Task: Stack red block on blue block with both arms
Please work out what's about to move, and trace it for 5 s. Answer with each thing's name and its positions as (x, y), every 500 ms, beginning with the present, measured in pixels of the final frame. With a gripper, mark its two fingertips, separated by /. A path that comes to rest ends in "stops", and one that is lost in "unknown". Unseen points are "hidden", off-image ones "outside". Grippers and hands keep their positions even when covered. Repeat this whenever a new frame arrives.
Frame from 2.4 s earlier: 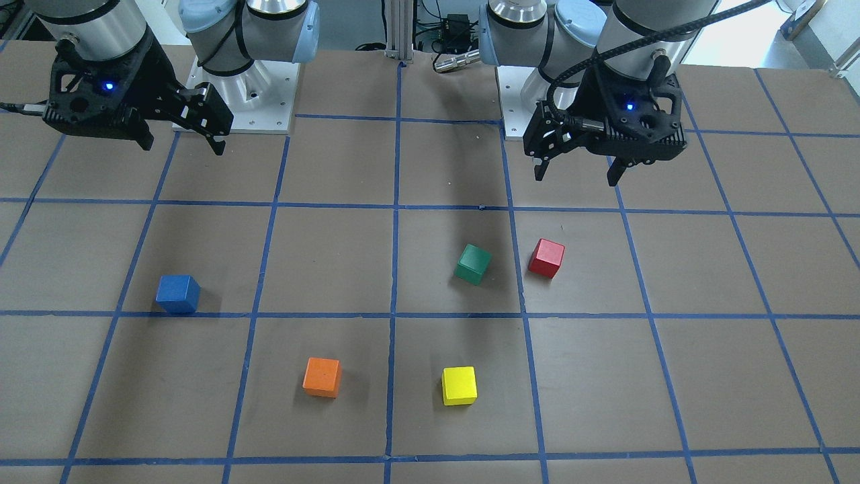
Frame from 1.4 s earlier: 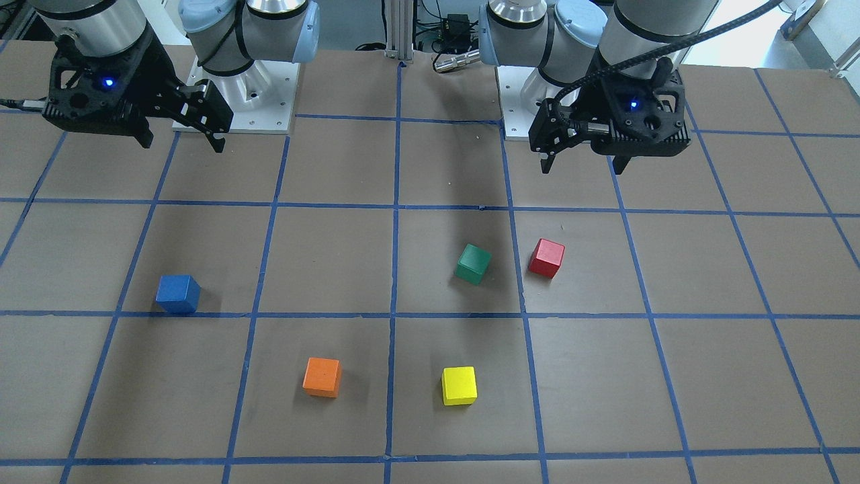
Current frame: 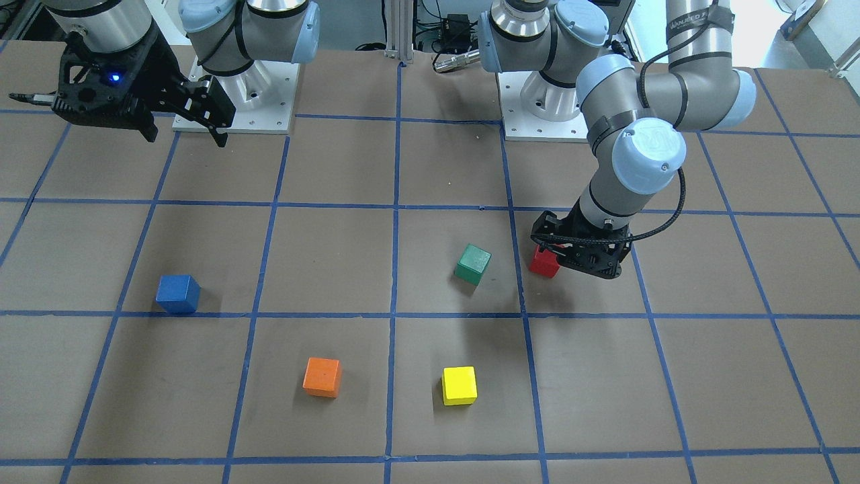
red block: (546, 258) (546, 258) (546, 258) (544, 265) (542, 276) (469, 302) (417, 315) (390, 322) stops
robot's left gripper: (590, 261)/(543, 248) (575, 264)/(532, 251) (571, 265)/(529, 252) (561, 264)/(536, 257) (553, 278)/(525, 273) (483, 302)/(453, 300) (419, 313)/(390, 313) (408, 314)/(380, 314) (416, 321)/(374, 320) (483, 298)/(426, 291) (589, 220)/(525, 210)
robot's right gripper: (222, 143)/(158, 138) (222, 144)/(158, 139) (222, 145)/(157, 140) (222, 145)/(158, 140) (222, 144)/(158, 139) (223, 144)/(158, 139) (223, 145)/(159, 139) (223, 145)/(160, 140) (220, 146)/(156, 140) (220, 149)/(157, 144) (222, 182)/(159, 175)

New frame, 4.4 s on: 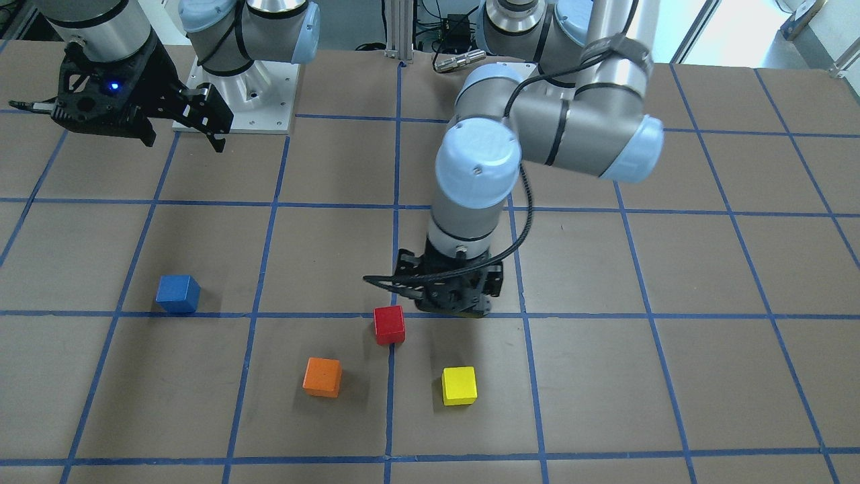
red block: (390, 324) (390, 324) (390, 324) (390, 324) (390, 324) (390, 324) (390, 324) (389, 324) (387, 323) (353, 311) (276, 284)
robot's left gripper: (469, 303)/(413, 297) (580, 233)/(517, 223) (614, 184)/(546, 176) (619, 190)/(550, 184) stops
robot's right gripper: (220, 148)/(156, 143) (221, 175)/(159, 169) (251, 223)/(194, 208) (323, 260)/(266, 252) (367, 285)/(311, 283) (385, 298)/(332, 298) (411, 309)/(361, 312) (413, 316)/(364, 320) (407, 323)/(371, 326) (384, 315)/(354, 316) (305, 280)/(272, 278)

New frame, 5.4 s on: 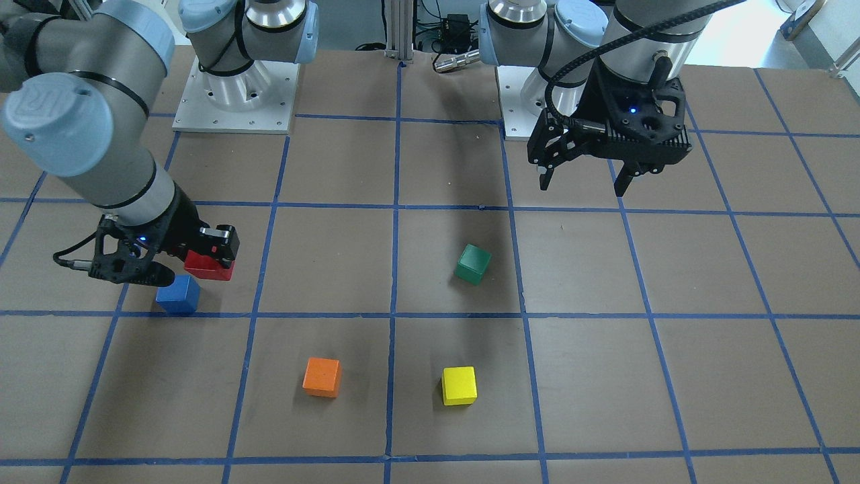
red block: (210, 261) (190, 265) (171, 268) (155, 272) (160, 274) (164, 276) stops
robot's right gripper: (233, 263)/(200, 259) (186, 266)/(152, 265) (167, 270)/(134, 273) (175, 271)/(143, 275) (181, 273)/(150, 277) (181, 276)/(150, 279) (182, 277)/(151, 279) (187, 276)/(137, 275) (154, 258)/(97, 256) (164, 214)/(101, 208) (224, 199)/(162, 194)

